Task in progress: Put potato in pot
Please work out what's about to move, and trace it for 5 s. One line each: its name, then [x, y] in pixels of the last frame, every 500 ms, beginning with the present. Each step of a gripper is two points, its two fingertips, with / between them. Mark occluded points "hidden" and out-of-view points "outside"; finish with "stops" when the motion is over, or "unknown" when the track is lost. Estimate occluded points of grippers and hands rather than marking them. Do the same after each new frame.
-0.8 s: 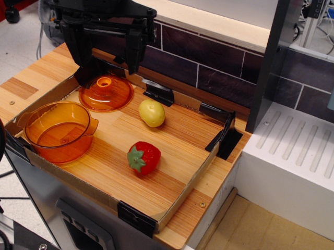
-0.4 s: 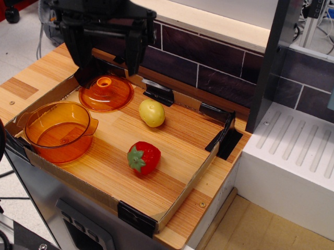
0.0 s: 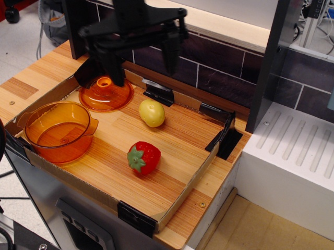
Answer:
yellow toy potato: [152, 113] [152, 113] [152, 113] [152, 113] [153, 113] [158, 113] [141, 96] [96, 89] [64, 95] [51, 111] [52, 133]
black robot gripper: [120, 85]/[172, 74] [122, 92]/[167, 80] [125, 99]/[162, 85] [132, 109]/[165, 95] [144, 121]/[172, 109] [150, 125]/[175, 115] [130, 109]/[159, 97] [82, 103]/[117, 89] [50, 109]/[85, 96] [41, 105]/[79, 92] [47, 95]/[92, 82]

